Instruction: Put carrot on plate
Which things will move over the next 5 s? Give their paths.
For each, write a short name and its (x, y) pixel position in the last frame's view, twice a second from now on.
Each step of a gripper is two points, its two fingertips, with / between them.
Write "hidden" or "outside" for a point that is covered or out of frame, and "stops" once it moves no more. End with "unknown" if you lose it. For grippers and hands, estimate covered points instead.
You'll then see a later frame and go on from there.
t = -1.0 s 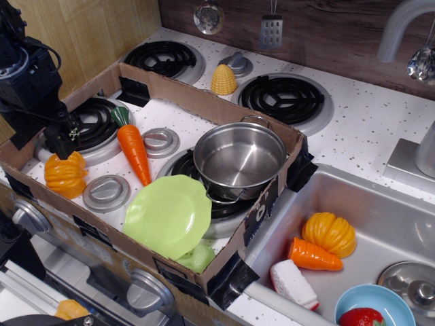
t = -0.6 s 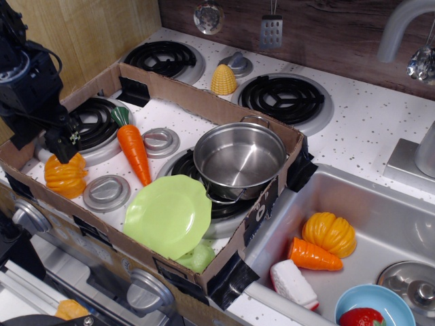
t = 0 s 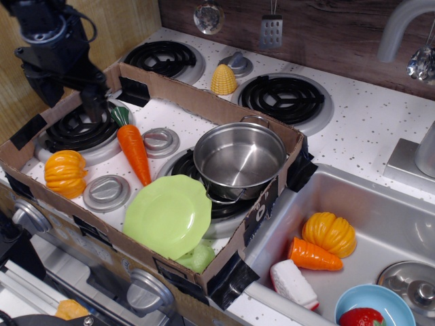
orange toy carrot with green stem: (133, 145) (133, 145) (133, 145) (124, 156) (119, 158) (119, 144) (104, 115) (116, 161) (153, 188) (154, 210) (133, 227)
black robot gripper: (52, 107)/(97, 122) (83, 128)/(136, 127) (84, 135)/(137, 132) (90, 158)/(138, 152) (94, 161)/(133, 155) (97, 142)/(131, 138) (80, 109)/(118, 107) (89, 149)/(128, 143) (124, 177)/(162, 168) (126, 200)/(167, 188) (122, 204)/(177, 185)

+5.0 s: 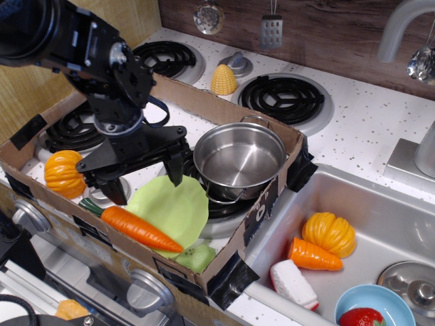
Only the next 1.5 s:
black robot gripper: (122, 204)/(177, 185) (114, 129)/(176, 119) (101, 73)/(170, 70) (98, 73)/(167, 70)

